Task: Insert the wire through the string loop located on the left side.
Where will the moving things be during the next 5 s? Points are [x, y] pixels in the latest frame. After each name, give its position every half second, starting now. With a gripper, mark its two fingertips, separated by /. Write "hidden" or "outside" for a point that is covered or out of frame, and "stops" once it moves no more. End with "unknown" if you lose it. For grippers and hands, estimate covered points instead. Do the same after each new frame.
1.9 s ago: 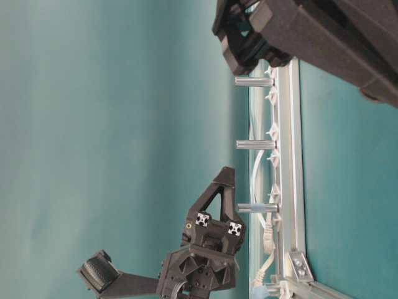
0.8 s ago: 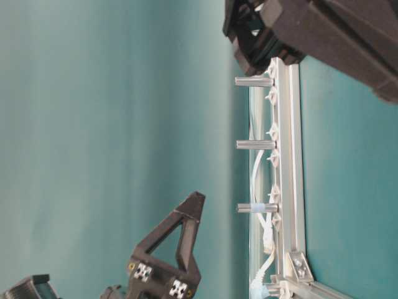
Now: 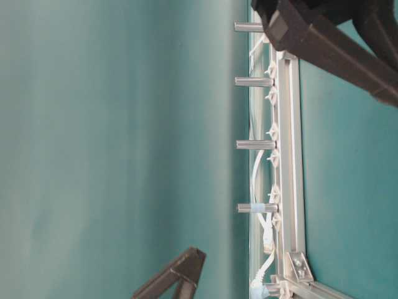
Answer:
left gripper: [201, 252]/[197, 250] [208, 286]/[200, 281] [219, 292]/[213, 289] [223, 295]/[218, 292] [223, 296]/[218, 293] [224, 296]/[218, 293] [225, 298]/[221, 296] outside outside outside outside

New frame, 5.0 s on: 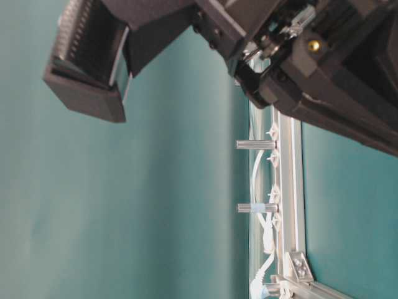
black USB cable: hidden [389, 185] [390, 185] [389, 179] [385, 188] [382, 211] [386, 250] hidden hidden hidden hidden
right gripper: outside [397, 166]/[390, 171] [397, 165]/[390, 170] [395, 167]/[388, 172] [391, 190]/[384, 195] [390, 225]/[382, 230] [394, 254]/[386, 259] [397, 280]/[394, 283] outside outside outside

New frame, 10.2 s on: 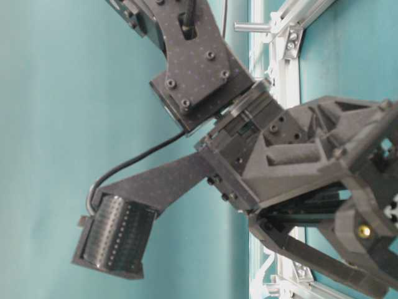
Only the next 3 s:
right gripper: [397, 298]/[384, 294] [397, 298]/[384, 294] [397, 298]/[384, 294] [394, 298]/[379, 293] [376, 298]/[353, 290] [357, 298]/[327, 287] [342, 298]/[306, 285]

